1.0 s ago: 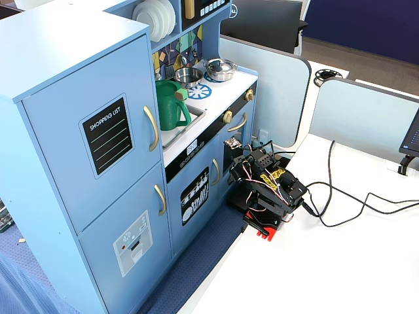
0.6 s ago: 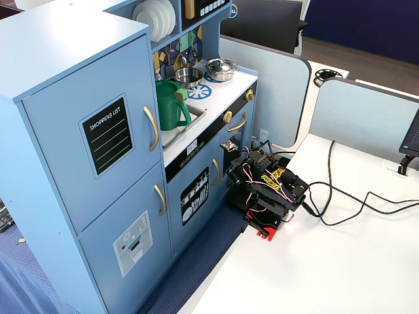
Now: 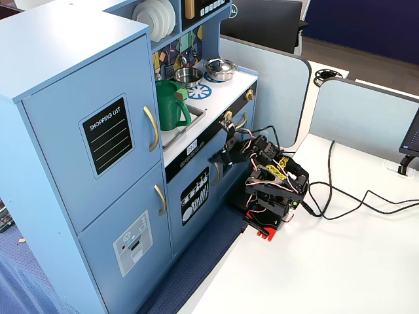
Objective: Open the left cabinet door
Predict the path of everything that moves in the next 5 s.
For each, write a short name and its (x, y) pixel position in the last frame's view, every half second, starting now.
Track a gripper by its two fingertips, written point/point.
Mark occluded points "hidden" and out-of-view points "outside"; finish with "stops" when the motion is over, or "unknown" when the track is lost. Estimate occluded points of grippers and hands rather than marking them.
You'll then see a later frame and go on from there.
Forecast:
blue cabinet door with shopping list: (100, 130) (100, 130) (100, 130) (100, 130) (102, 131) (108, 135) (114, 138) (114, 138) (116, 139) (118, 141) (121, 146)
black robot gripper: (210, 158)/(209, 161) (192, 127)/(190, 134) (177, 127)/(174, 140) (165, 128)/(162, 149) (160, 133)/(158, 154) (167, 138)/(167, 160) (174, 144)/(176, 166) (186, 125)/(185, 145) (180, 123)/(179, 142) (167, 132)/(167, 152) (175, 148)/(177, 169)

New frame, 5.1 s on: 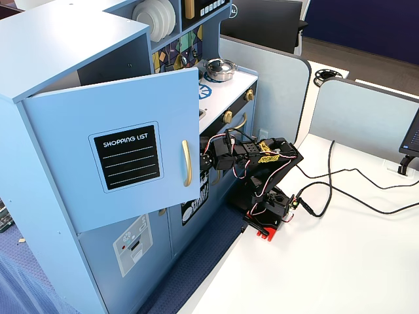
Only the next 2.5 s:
black robot gripper: (176, 150)/(179, 171) (179, 148)/(180, 164) (191, 139)/(189, 144) (215, 174)/(213, 176) (224, 191)/(222, 193) (223, 189)/(221, 191)

